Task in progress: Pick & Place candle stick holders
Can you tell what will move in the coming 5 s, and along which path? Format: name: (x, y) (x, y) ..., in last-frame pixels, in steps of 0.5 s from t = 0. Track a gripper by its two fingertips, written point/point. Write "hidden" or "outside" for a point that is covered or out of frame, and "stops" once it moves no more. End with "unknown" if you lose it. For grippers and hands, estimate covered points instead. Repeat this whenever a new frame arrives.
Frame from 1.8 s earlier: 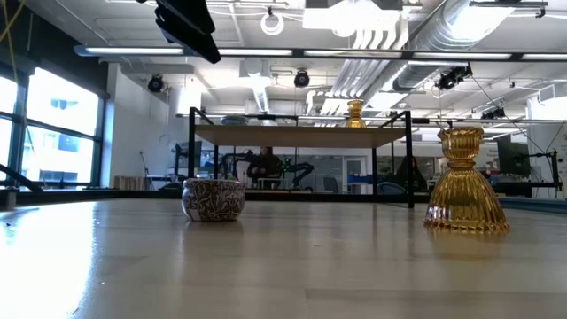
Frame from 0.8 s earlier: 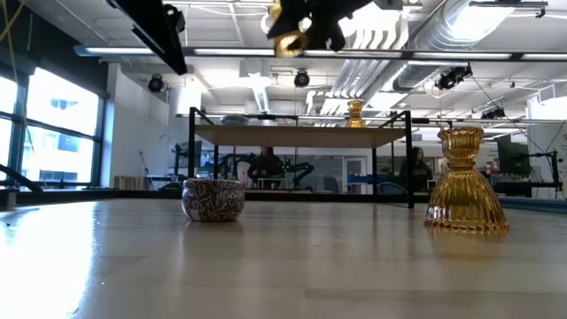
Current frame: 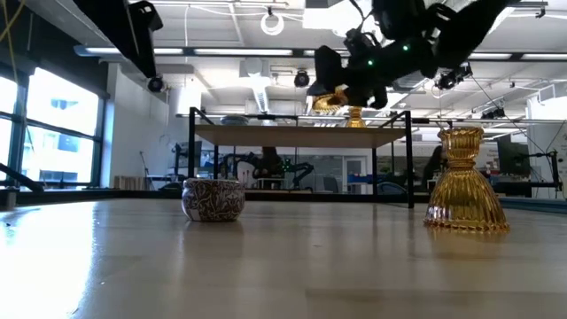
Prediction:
amber glass candlestick holder: (330, 97) (348, 107) (342, 99) (335, 93) (332, 92) (334, 100) (334, 113) (335, 116) (335, 117) (336, 114) (337, 107)
robot's left gripper: (154, 76)/(136, 59) (162, 74)/(145, 58) (162, 74)/(145, 59) (165, 74)/(149, 58) (166, 73)/(150, 58) stops
robot's right gripper: (310, 92)/(328, 100) (327, 102)/(347, 109) (325, 98)/(345, 105) (310, 80)/(328, 89) (308, 80)/(326, 90) (315, 94)/(334, 101) (312, 107)/(332, 113) (313, 111)/(333, 118) (313, 113)/(335, 120) (312, 111)/(333, 118) (309, 98)/(330, 105)

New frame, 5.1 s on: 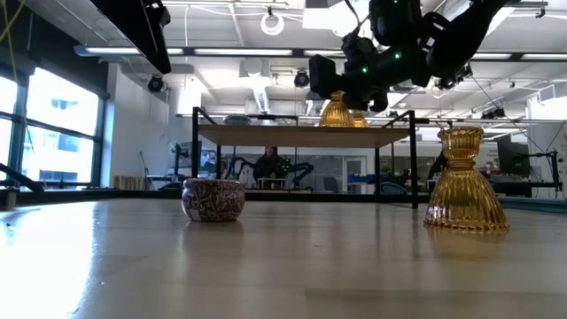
robot's left gripper: (169, 71)/(153, 55) (168, 72)/(153, 56) (167, 72)/(152, 56) (151, 76)/(135, 56) (164, 69)/(139, 47) (175, 68)/(149, 46) (190, 94)/(153, 80) (211, 117)/(184, 112) (226, 161)/(202, 155) (225, 201)/(193, 203) (233, 213)/(204, 214)
robot's right gripper: (309, 95)/(330, 102) (309, 68)/(330, 73) outside/(356, 6) outside outside outside outside outside outside outside outside

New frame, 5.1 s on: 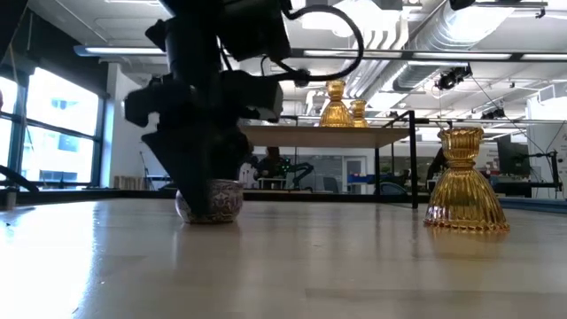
purple patterned candle cup: (209, 201) (202, 200) (189, 138) (187, 70) hidden hidden (259, 76) (262, 85) (267, 97) (271, 108) (273, 113)
robot's left gripper: (230, 219)/(202, 221) (225, 220)/(206, 222) (207, 165)/(179, 168) (217, 46)/(191, 33) outside (240, 44)/(242, 34) (264, 83)/(267, 73) (281, 90)/(287, 81) (272, 105)/(280, 98) (277, 116)/(284, 108) (278, 129)/(286, 121)

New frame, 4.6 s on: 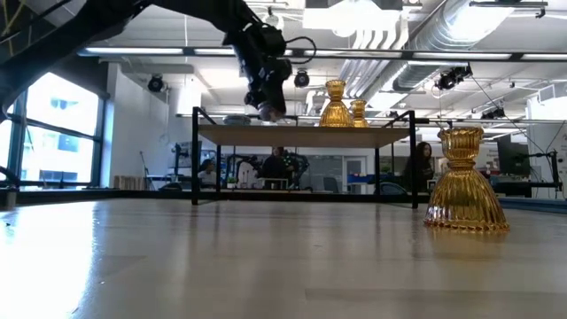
robot's left gripper: (277, 121)/(285, 113) (276, 130)/(284, 122) (280, 129)/(288, 121) (279, 129)/(289, 120) (277, 130)/(287, 120) (272, 131)/(282, 124) (272, 131)/(282, 126) (280, 124)/(290, 119) (279, 90)/(288, 84) (265, 29)/(260, 3) outside

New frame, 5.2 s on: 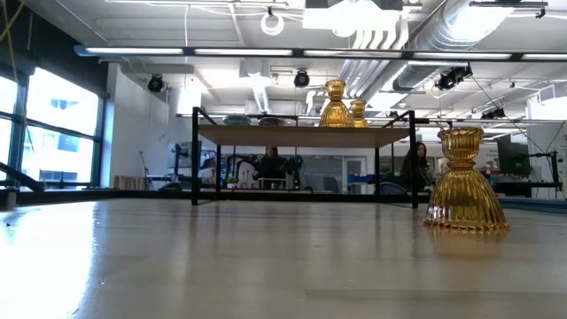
amber glass candlestick holder: (465, 182) (465, 182) (465, 182) (465, 182) (464, 182) (462, 182) (461, 182) (461, 182) (449, 173) (429, 159) (408, 144)
robot's left gripper: outside outside (87, 45)/outside (93, 33)/outside (91, 39)/outside (90, 42)/outside (91, 42)/outside (88, 53)/outside (86, 78)/outside stops
robot's right gripper: outside outside (474, 4)/(476, 56) (451, 70)/(471, 104) (448, 114)/(469, 137) (438, 111)/(458, 136) (436, 148)/(458, 164) (435, 149)/(458, 165) (445, 154)/(462, 166) (440, 154)/(449, 161) (407, 116)/(415, 123)

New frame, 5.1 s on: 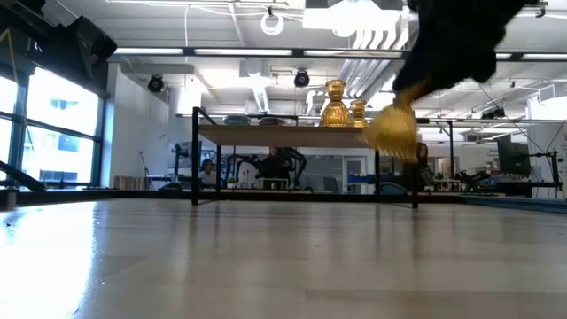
amber glass candlestick holder: (396, 121) (366, 13) (370, 4) (372, 22) (377, 48) (372, 64) (381, 71) (375, 94) (375, 99) (375, 104) (375, 106)
robot's right gripper: (397, 90)/(404, 99) outside outside (370, 13)/(377, 19) (374, 38)/(381, 43) (366, 52)/(374, 56) (374, 61)/(381, 65) (368, 84)/(375, 88) (368, 96)/(375, 100) (366, 97)/(379, 101) (344, 33)/(355, 44)

